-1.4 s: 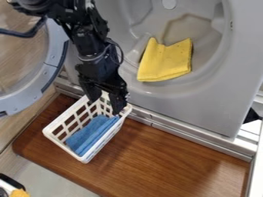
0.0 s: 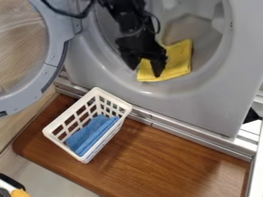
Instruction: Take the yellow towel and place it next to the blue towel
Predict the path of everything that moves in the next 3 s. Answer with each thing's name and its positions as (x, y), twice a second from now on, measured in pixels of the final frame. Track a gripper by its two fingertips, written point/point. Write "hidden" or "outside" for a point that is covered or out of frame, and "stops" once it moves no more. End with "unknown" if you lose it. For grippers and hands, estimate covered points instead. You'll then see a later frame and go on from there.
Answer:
yellow towel: (165, 61) (165, 62) (167, 61) (165, 100) (164, 139) (175, 156) (173, 172)
black robot gripper: (133, 70)/(157, 76) (134, 83)/(153, 89) (140, 88)/(146, 90) (132, 121)/(138, 122) (128, 148)/(134, 150) (141, 164)/(147, 165) (147, 176)/(153, 176)

